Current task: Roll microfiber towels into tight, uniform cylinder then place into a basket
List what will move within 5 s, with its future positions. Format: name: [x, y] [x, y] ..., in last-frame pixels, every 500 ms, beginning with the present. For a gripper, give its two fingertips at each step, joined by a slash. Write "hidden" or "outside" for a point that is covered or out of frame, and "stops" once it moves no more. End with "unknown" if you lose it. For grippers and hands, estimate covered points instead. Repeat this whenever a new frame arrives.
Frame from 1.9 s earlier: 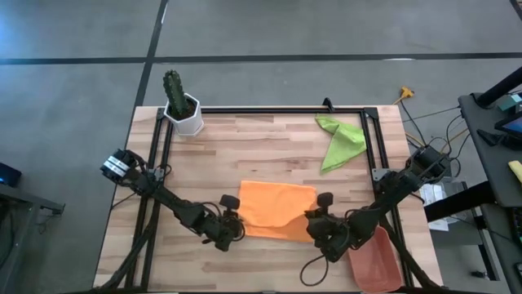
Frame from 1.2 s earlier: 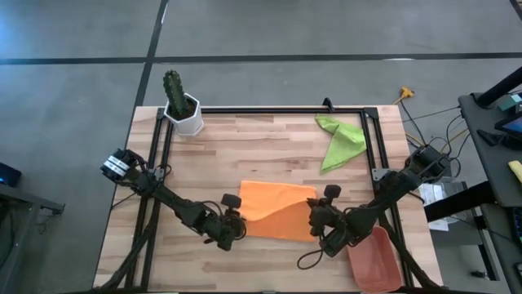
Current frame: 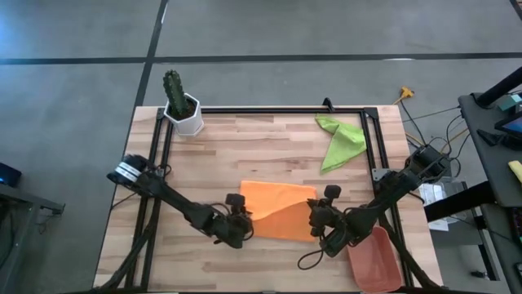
robot's left gripper: [252, 213]/[252, 223] [250, 208]/[250, 217] [247, 209]/[247, 214] [246, 212]/[246, 213] [247, 212]/[247, 212] [243, 217]/[243, 217] [244, 219]/[244, 219] stops
robot's right gripper: [307, 200]/[307, 199] [307, 201]/[308, 200] [308, 201]/[308, 200] [308, 202]/[308, 201] [309, 204]/[310, 203] [315, 214]/[315, 213] [312, 221]/[312, 220] [301, 229]/[301, 219] [304, 234]/[303, 225] [304, 233]/[303, 224] [301, 226]/[301, 220]

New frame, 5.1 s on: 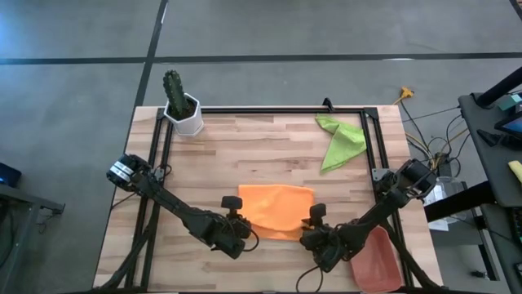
orange microfiber towel: [275, 212] [275, 212] [276, 212] [278, 214] [279, 217] [279, 221] [279, 223] [279, 224] [279, 227] stops
robot's left gripper: [246, 221]/[246, 221] [246, 221]/[246, 221] [246, 222]/[246, 222] [245, 228]/[245, 228] [244, 228]/[244, 228] [242, 230]/[242, 230] [242, 225]/[242, 225] [241, 224]/[241, 224] [241, 231]/[241, 231] [240, 239]/[240, 239] [239, 242]/[238, 243]
robot's right gripper: [302, 226]/[301, 220] [304, 222]/[304, 221] [307, 223]/[307, 223] [313, 228]/[313, 228] [310, 235]/[310, 235] [309, 245]/[309, 245] [306, 238]/[306, 238] [308, 243]/[308, 243] [308, 251]/[308, 250] [309, 260]/[309, 259] [308, 267]/[306, 259]

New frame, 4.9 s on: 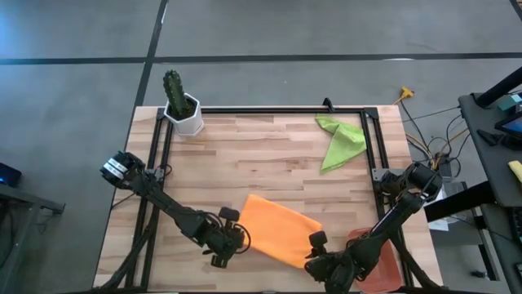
orange microfiber towel: [279, 230] [277, 231] [276, 232] [276, 232] [276, 232] [276, 232] [274, 229] [271, 216] [265, 211] [260, 205] [255, 204]
robot's left gripper: [239, 242]/[239, 242] [239, 237]/[237, 247] [249, 205]/[248, 215] [259, 221]/[256, 231] [257, 221]/[255, 231] [251, 210]/[252, 220] [252, 201]/[254, 210] [252, 186]/[255, 195] [251, 166]/[254, 174] [259, 162]/[261, 170] [261, 165]/[263, 174]
robot's right gripper: [308, 267]/[306, 259] [308, 254]/[306, 246] [319, 231]/[319, 223] [317, 240]/[314, 232] [302, 227]/[300, 222] [297, 213]/[296, 213] [299, 218]/[299, 218] [298, 217]/[298, 217] [293, 217]/[292, 217] [275, 226]/[275, 226] [263, 229]/[263, 229]

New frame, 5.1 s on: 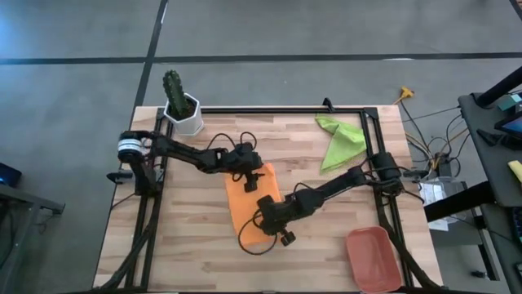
robot's left gripper: [263, 164]/[264, 173] [263, 197]/[261, 208] [252, 225]/[249, 235] [253, 228]/[247, 239] [250, 228]/[244, 239] [250, 236]/[244, 249] [254, 229]/[251, 242] [254, 228]/[253, 241] [252, 232]/[250, 244] [248, 235]/[247, 243] [248, 242]/[248, 246]
robot's right gripper: [265, 228]/[265, 228] [279, 233]/[279, 232] [291, 236]/[287, 232] [287, 234]/[280, 230] [285, 234]/[283, 232] [283, 235]/[283, 235] [271, 235]/[271, 235] [263, 222]/[263, 222] [271, 217]/[271, 217] [273, 216]/[273, 216] [276, 214]/[276, 214]

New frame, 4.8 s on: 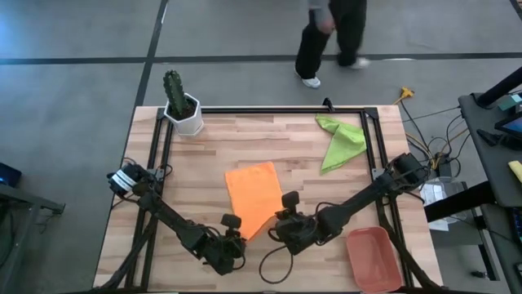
orange microfiber towel: [254, 199] [255, 202] [255, 202] [255, 202] [254, 205] [254, 207] stops
robot's left gripper: [247, 241]/[246, 245] [254, 243]/[252, 253] [252, 241]/[251, 249] [252, 247]/[252, 247] [243, 251]/[243, 251] [237, 233]/[237, 233] [237, 231]/[237, 231] [239, 239]/[239, 239] stops
robot's right gripper: [275, 213]/[275, 213] [277, 214]/[277, 214] [279, 214]/[279, 214] [280, 214]/[280, 214] [290, 230]/[290, 230] [284, 211]/[284, 211] [283, 204]/[283, 204] [273, 210]/[270, 201] [262, 199]/[259, 185] [260, 209]/[255, 195] [261, 219]/[256, 209]

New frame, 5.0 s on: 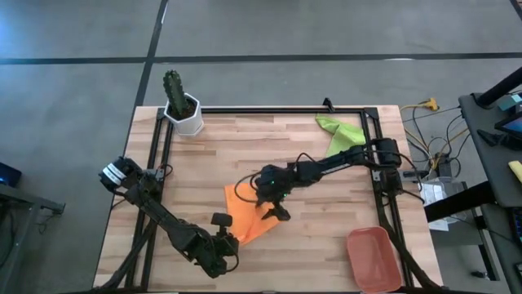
orange microfiber towel: [254, 211] [254, 211] [254, 211] [254, 211] [254, 210] [272, 236] [267, 217] [266, 191] [264, 176] [263, 180] [264, 186]
robot's left gripper: [238, 243]/[238, 243] [238, 242]/[238, 242] [238, 242]/[238, 242] [238, 242]/[238, 242] [236, 242]/[236, 242] [243, 244]/[243, 244] [240, 208]/[240, 208] [239, 170]/[239, 170] [236, 154]/[236, 154] [241, 172]/[241, 172] [246, 190]/[246, 190]
robot's right gripper: [261, 219]/[256, 209] [265, 219]/[260, 212] [266, 217]/[260, 209] [262, 211]/[259, 207] [268, 215]/[268, 215] [294, 225]/[294, 225] [290, 197]/[290, 197] [281, 156]/[281, 156] [279, 141]/[279, 141] [284, 158]/[284, 158] [290, 179]/[290, 179]

